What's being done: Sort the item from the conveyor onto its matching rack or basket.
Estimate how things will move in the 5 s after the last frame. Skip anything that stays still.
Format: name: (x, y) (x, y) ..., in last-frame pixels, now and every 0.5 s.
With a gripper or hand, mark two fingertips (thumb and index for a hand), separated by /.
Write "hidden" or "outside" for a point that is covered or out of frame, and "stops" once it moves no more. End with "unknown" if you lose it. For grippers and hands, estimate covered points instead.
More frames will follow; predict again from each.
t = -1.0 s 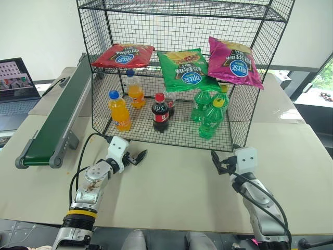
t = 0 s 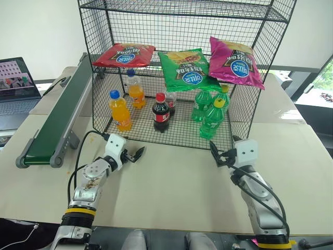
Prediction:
green chip bag: (187, 70) (181, 66) (140, 49) (95, 54) (83, 66) (75, 79) (63, 96) (55, 114) (46, 133) (44, 138) (46, 130)
left gripper: (145, 146)/(126, 138) (145, 143)/(128, 134) (146, 142)/(129, 132) (144, 141)/(127, 132) (142, 141)/(125, 133) (121, 151)/(102, 147) (80, 148)/(68, 154) (52, 152)/(50, 163) (24, 157)/(32, 172) (19, 146)/(29, 161) (26, 122)/(32, 134)
right gripper: (210, 141)/(233, 135) (210, 139)/(233, 134) (211, 138)/(234, 133) (211, 138)/(234, 132) (212, 139)/(235, 134) (195, 138)/(215, 126) (170, 142)/(181, 119) (159, 145)/(165, 117) (148, 149)/(149, 115) (146, 145)/(147, 112) (147, 138)/(151, 107)
human hand: outside (171, 61)/(181, 92) (119, 25)/(128, 52) (80, 45)/(89, 57) (69, 65)/(77, 76) (37, 87)/(40, 99) outside outside outside outside outside

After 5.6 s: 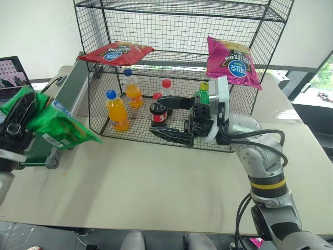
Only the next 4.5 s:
green chip bag: (49, 120) (127, 59) (197, 32) (186, 51) (183, 60) (182, 65) (183, 64) (184, 64) (181, 62) (178, 63)
left gripper: (33, 91)/(35, 100) (102, 23)/(105, 31) (178, 0)/(181, 4) (162, 41)/(163, 45) (162, 59)/(163, 64) (162, 65)/(163, 70) (163, 58)/(164, 63) (164, 52)/(164, 57) (161, 48)/(159, 60) (159, 49)/(151, 73)
right gripper: (149, 129)/(155, 100) (182, 77)/(208, 53) (205, 68)/(241, 47) (203, 67)/(239, 45) (201, 69)/(237, 48) (202, 71)/(237, 49) (202, 73)/(238, 51) (202, 75)/(238, 52) (203, 78)/(238, 56) (202, 83)/(237, 62)

